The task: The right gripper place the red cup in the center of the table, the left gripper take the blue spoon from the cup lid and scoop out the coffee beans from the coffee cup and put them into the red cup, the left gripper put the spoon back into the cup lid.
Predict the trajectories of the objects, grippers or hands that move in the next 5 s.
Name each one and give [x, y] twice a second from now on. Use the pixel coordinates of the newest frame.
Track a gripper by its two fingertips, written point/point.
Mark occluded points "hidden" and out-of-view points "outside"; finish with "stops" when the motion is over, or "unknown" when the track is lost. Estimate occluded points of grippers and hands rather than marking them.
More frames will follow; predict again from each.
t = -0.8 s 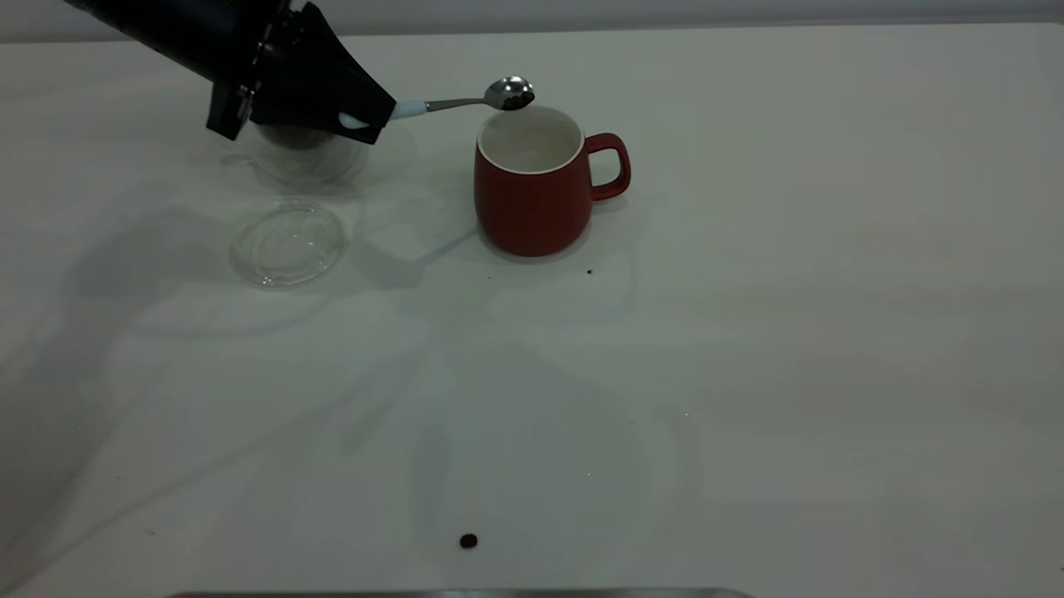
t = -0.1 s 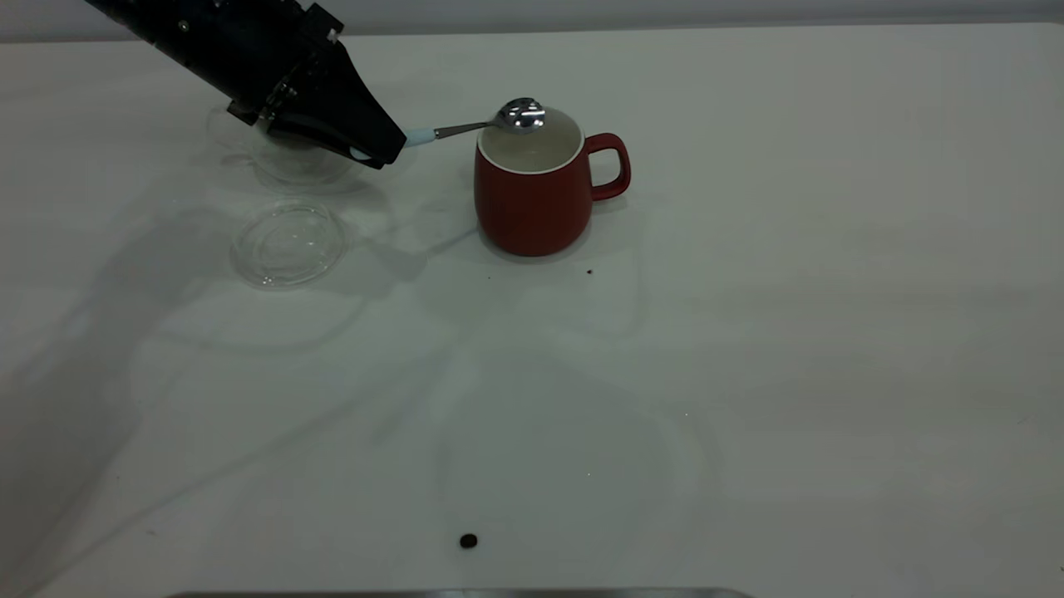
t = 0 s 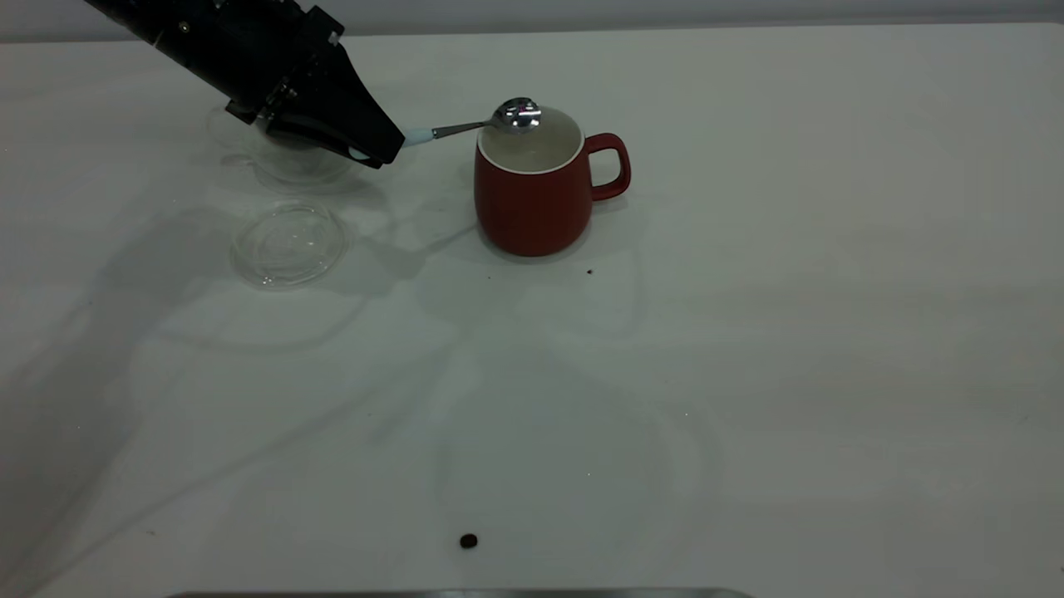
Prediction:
blue-handled spoon: [450, 130] [460, 53] hidden [201, 181] [212, 221] [235, 251] [250, 246] [251, 248] [253, 253] [270, 257] [273, 256]
robot's left gripper: [382, 160]/[391, 156] [372, 91]/[379, 85] outside [60, 134]/[65, 120] [138, 277]/[145, 266] [170, 293]/[177, 282] [189, 284]/[194, 273] [189, 287]/[195, 275] [182, 304]/[202, 262] [130, 236]/[144, 186] [114, 194]/[127, 140]

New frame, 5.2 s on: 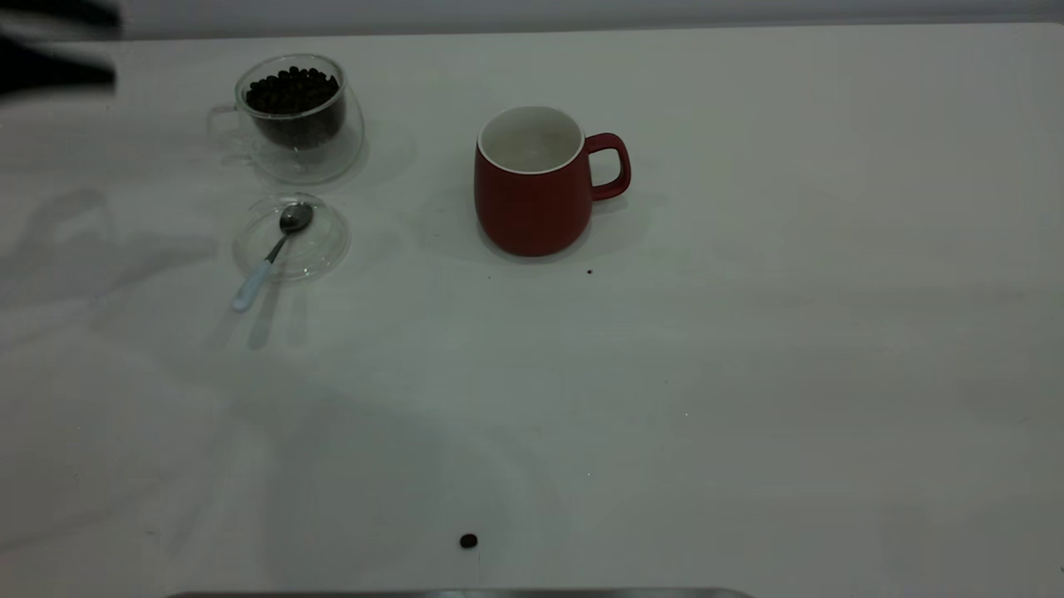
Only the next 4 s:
robot's left gripper: [96, 61]/outside outside outside outside outside outside outside outside unknown

